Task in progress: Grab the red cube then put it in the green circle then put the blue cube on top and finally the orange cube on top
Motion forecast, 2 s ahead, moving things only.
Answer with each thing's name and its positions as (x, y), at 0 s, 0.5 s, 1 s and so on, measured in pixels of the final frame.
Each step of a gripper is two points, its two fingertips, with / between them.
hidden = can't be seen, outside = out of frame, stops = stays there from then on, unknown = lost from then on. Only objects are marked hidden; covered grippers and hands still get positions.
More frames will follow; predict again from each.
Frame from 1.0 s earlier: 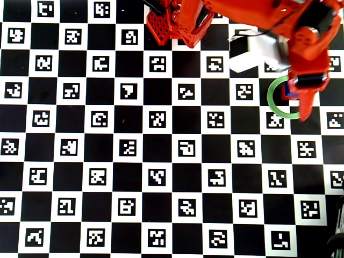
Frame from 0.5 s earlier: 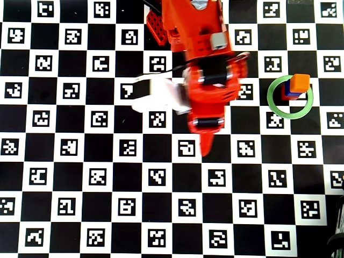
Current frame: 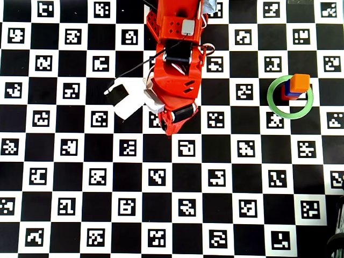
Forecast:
red robot gripper: (167, 134)/(170, 137) (162, 129)/(166, 130) (161, 117)/(165, 117) (164, 102)/(168, 102) (165, 96)/(169, 96)

